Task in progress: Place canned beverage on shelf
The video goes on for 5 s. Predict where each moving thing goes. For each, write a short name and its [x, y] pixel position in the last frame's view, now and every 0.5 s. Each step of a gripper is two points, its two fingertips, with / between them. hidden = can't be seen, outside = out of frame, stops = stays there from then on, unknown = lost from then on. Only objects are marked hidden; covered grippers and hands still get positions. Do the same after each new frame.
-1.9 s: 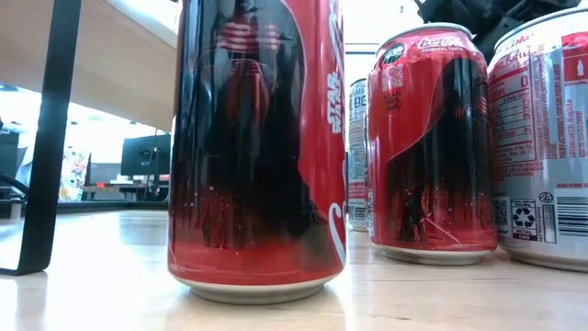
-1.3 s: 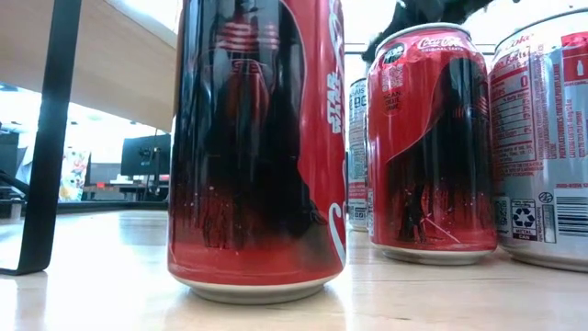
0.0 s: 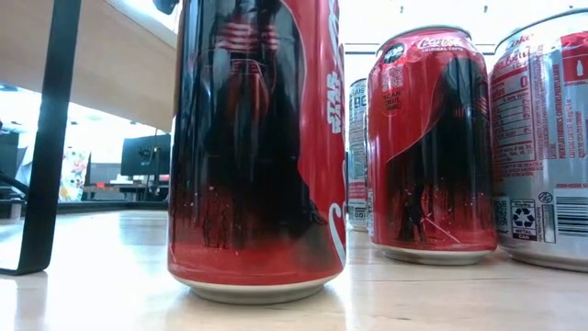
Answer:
black robot gripper: outside outside outside outside outside [230, 60]/[276, 60] [230, 60]/[276, 60] [230, 60]/[276, 60] [230, 61]/[276, 61] [236, 70]/[282, 70] [247, 78]/[293, 78]

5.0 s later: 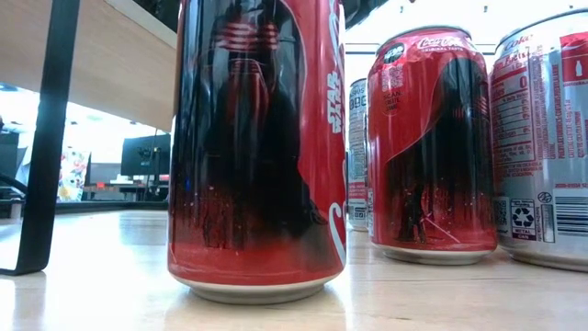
black robot gripper: [248, 78]/[294, 78] [245, 77]/[291, 77] [239, 74]/[285, 74] [229, 71]/[275, 71] [220, 68]/[266, 68] [216, 64]/[262, 64] [216, 64]/[262, 64] [218, 63]/[264, 63] [219, 61]/[265, 61] [225, 60]/[270, 60] [246, 64]/[288, 64]

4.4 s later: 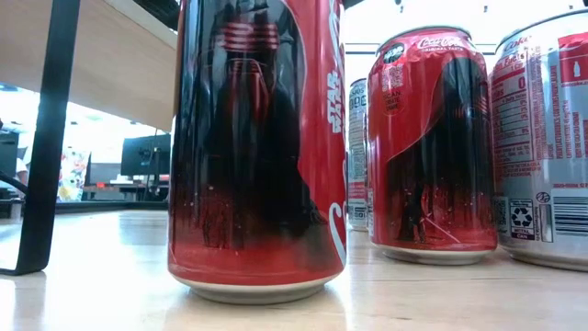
black robot gripper: [220, 60]/[266, 60] [242, 63]/[284, 63] [263, 66]/[303, 66] [289, 70]/[322, 69] [333, 72]/[352, 66] [344, 58]/[373, 54] [273, 33]/[309, 33] [251, 30]/[292, 30] [257, 37]/[299, 37] [262, 46]/[303, 46] [257, 32]/[299, 32]

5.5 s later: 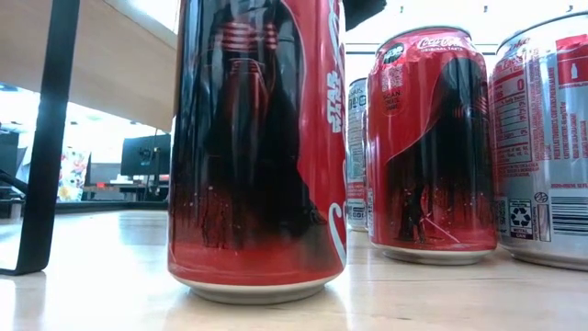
silver beverage can: [382, 154] [382, 154] [386, 155] [379, 156] [371, 156] [363, 156] stops
black robot gripper: [299, 60]/[326, 60] [350, 85]/[384, 83] [381, 97]/[413, 92] [357, 94]/[401, 97] [337, 93]/[384, 102] [330, 96]/[355, 102] stops

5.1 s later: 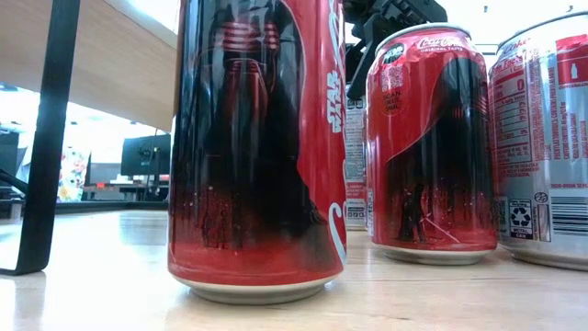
black robot gripper: [328, 96]/[353, 99] [328, 96]/[353, 99] [328, 95]/[352, 99] [322, 85]/[345, 86] [323, 85]/[346, 86] [321, 81]/[345, 84] [315, 71]/[341, 77] [309, 62]/[336, 69] [305, 55]/[333, 63] [303, 52]/[331, 58] [311, 62]/[337, 67]

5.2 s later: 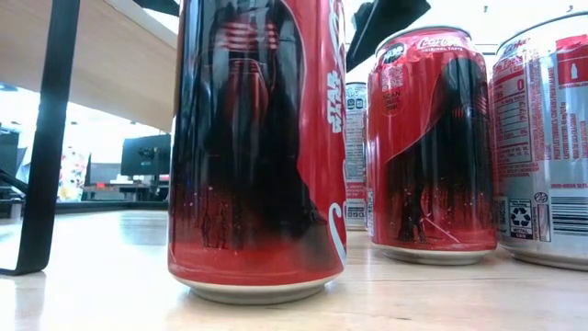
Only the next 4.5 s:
silver beverage can: [362, 156] [362, 156] [359, 157] [356, 157] [353, 159] stops
black robot gripper: [317, 69]/[342, 74] [348, 81]/[372, 81] [346, 84]/[364, 84] [345, 87]/[359, 88] [357, 86]/[377, 89] [370, 79]/[398, 80] [357, 81]/[382, 83] [332, 89]/[355, 88] [331, 100]/[360, 99] [335, 106]/[366, 106]

